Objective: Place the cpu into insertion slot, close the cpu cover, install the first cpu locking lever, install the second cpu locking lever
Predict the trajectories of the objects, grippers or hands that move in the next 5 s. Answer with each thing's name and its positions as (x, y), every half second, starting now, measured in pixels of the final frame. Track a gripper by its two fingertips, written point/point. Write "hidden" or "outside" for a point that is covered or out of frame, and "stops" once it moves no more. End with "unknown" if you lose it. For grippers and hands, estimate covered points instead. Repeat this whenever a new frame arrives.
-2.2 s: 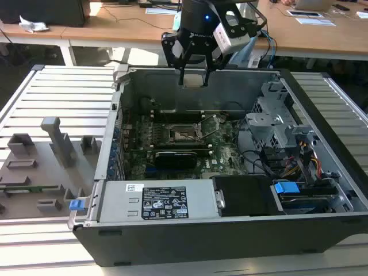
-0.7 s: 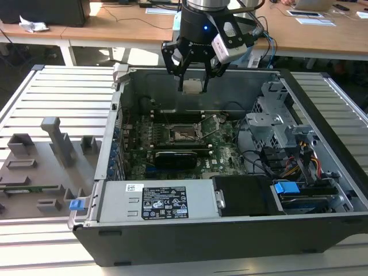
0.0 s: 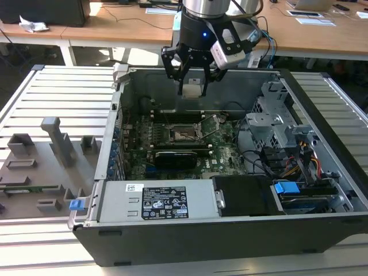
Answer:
silver square CPU: (192, 91) (192, 92) (191, 94) (191, 95) (191, 96) (191, 98) (191, 100) (190, 102) (190, 104) (190, 107) (190, 109)
gripper: (201, 94)/(182, 94) (201, 96)/(182, 95) (201, 97)/(182, 96) (201, 98)/(182, 97) (201, 99)/(181, 99) (200, 101)/(181, 100) (200, 103)/(181, 103) (200, 105)/(181, 104) (199, 107)/(181, 107) (199, 110)/(181, 109) (199, 112)/(180, 111)

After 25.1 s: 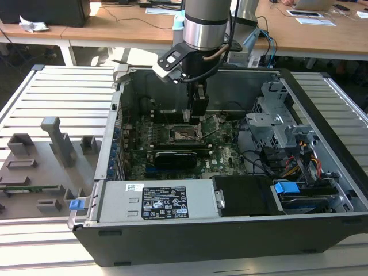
silver square CPU: (193, 116) (192, 115) (191, 115) (190, 115) (190, 114) (189, 115) (189, 115) (189, 117) (189, 119) (189, 120) (189, 122)
gripper: (194, 124)/(192, 112) (193, 123)/(191, 111) (193, 122)/(191, 110) (192, 122)/(190, 110) (191, 122)/(189, 110) (190, 123)/(189, 111) (190, 123)/(188, 111) (190, 125)/(188, 113) (190, 126)/(188, 114) (189, 128)/(188, 116) (189, 129)/(187, 118)

